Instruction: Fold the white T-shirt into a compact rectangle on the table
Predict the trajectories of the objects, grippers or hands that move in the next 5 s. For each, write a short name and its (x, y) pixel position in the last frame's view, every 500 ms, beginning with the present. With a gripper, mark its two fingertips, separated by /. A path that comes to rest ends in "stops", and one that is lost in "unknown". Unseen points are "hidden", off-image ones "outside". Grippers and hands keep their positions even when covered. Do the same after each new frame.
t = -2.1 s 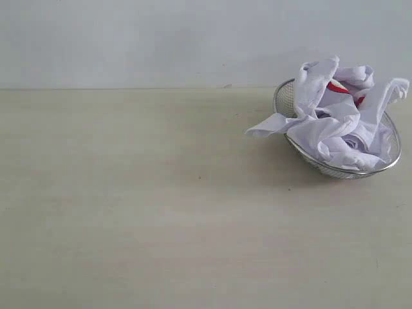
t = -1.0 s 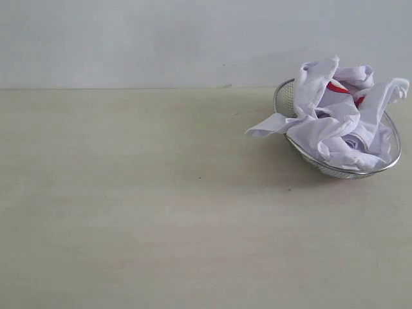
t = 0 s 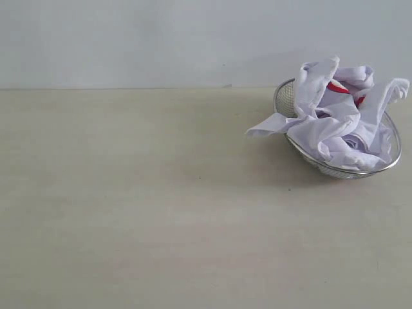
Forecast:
robot's left gripper: outside outside outside outside outside outside outside outside outside outside outside/(1, 112)
robot's right gripper: outside outside (394, 38)/(407, 43) (351, 68)/(374, 81) (340, 85)/(360, 98) (343, 84)/(343, 85) (357, 32)/(357, 32) (354, 43)/(354, 43) (343, 40)/(364, 53) (344, 47)/(366, 59) (348, 56)/(384, 72)

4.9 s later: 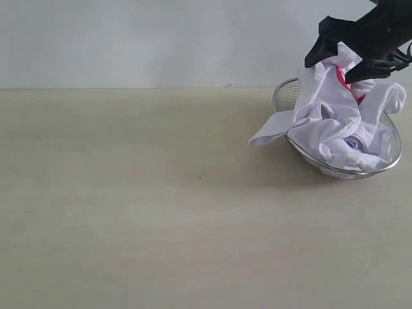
robot's left gripper: outside (84, 53)/(102, 38) (214, 41)/(233, 35) (241, 57)/(262, 53) (282, 58)/(306, 59) (285, 72)/(314, 79) (298, 60)/(328, 69) (294, 77)/(323, 87) (312, 70)/(314, 70) (302, 71)/(304, 72) (299, 70)/(301, 71)
robot's right gripper: (345, 57)/(381, 73) (400, 35)/outside outside (409, 81)/outside (406, 77)/outside (405, 75)/outside (404, 75)/outside (403, 73)/outside (371, 99)/(403, 115) (391, 94)/outside (399, 82)/outside

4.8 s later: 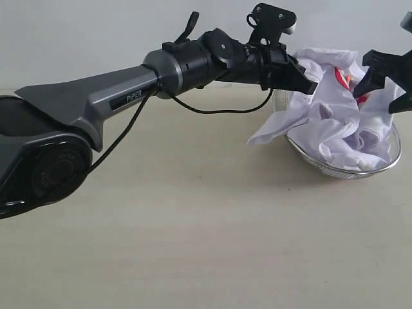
white T-shirt: (336, 113) (335, 112) (335, 112) (328, 105) (329, 92) (323, 78) (314, 68) (297, 68) (280, 69) (239, 70) (184, 71)
wire mesh basket: (337, 128) (337, 128) (337, 128) (336, 129) (335, 131) (335, 131) (334, 131) (334, 131) (334, 131) (328, 134) (314, 139)
robot's left gripper: (300, 71)/(302, 72) (299, 70)/(301, 71) (299, 70)/(301, 71) (303, 49)/(305, 49) (313, 9)/(316, 10) outside outside outside outside outside outside
robot's right gripper: (393, 90)/outside (404, 86)/outside (390, 110)/(409, 120) (395, 100)/(395, 100) (408, 40)/(409, 40) outside outside outside outside outside outside

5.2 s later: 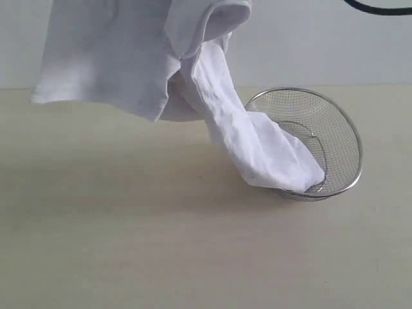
white T-shirt: (164, 72) (156, 73) (145, 77) (142, 87) (140, 90) (135, 86) (127, 67) (115, 101) (102, 111) (101, 116) (99, 121)
wire mesh basket: (302, 144) (294, 146) (291, 147) (289, 147) (289, 147) (284, 146) (311, 142) (339, 134) (343, 127) (351, 118) (351, 118)
robot's right gripper: outside outside (248, 37)/(281, 46) (328, 60)/(364, 69) (348, 122)/(380, 132) (364, 136)/(365, 136) (395, 138)/(396, 138) outside outside outside (391, 35)/outside

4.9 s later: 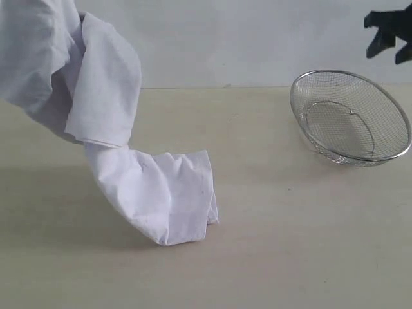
white T-shirt: (101, 117) (91, 137) (92, 142) (92, 142) (92, 142) (93, 141) (117, 122) (151, 104) (157, 99) (158, 115) (184, 141)
robot's left gripper: outside outside outside outside outside outside outside (71, 16)/(73, 18) outside outside/(54, 10) outside/(44, 9)
robot's right gripper: (411, 52)/outside (282, 78)/(298, 86) (210, 110)/(226, 117) (191, 110)/(204, 117) (173, 116)/(196, 120) (168, 125)/(185, 124) (221, 93)/(221, 93) (298, 21)/(298, 21) (304, 28)/(304, 28) (300, 28)/(305, 29) (296, 25)/(323, 26)

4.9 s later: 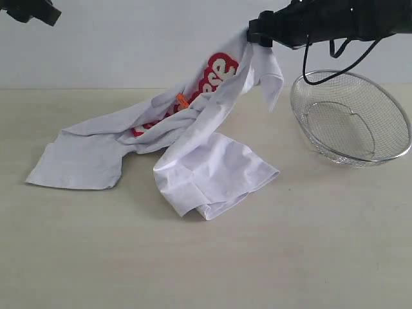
white T-shirt: (181, 143) (194, 133) (193, 137) (192, 139) (192, 139) (192, 139) (192, 139) (191, 139) (192, 139) stops
robot's left gripper: outside/(48, 10) (49, 5)/(53, 7) (56, 16)/(59, 17) (55, 20)/(59, 22) (43, 31)/(47, 33) (46, 77)/(49, 77) (46, 77)/(49, 77) (46, 77)/(49, 77) (46, 80)/(49, 80) (110, 121)/(113, 121) (156, 177)/(160, 176)
robot's right gripper: (291, 27)/(318, 29) outside (286, 45)/(310, 45) (277, 29)/(294, 32) (243, 132)/(256, 133) (203, 154)/(217, 147) (204, 165)/(224, 156) (215, 166)/(215, 165) (224, 122)/(224, 122) (284, 101)/(284, 101) (307, 98)/(307, 98)

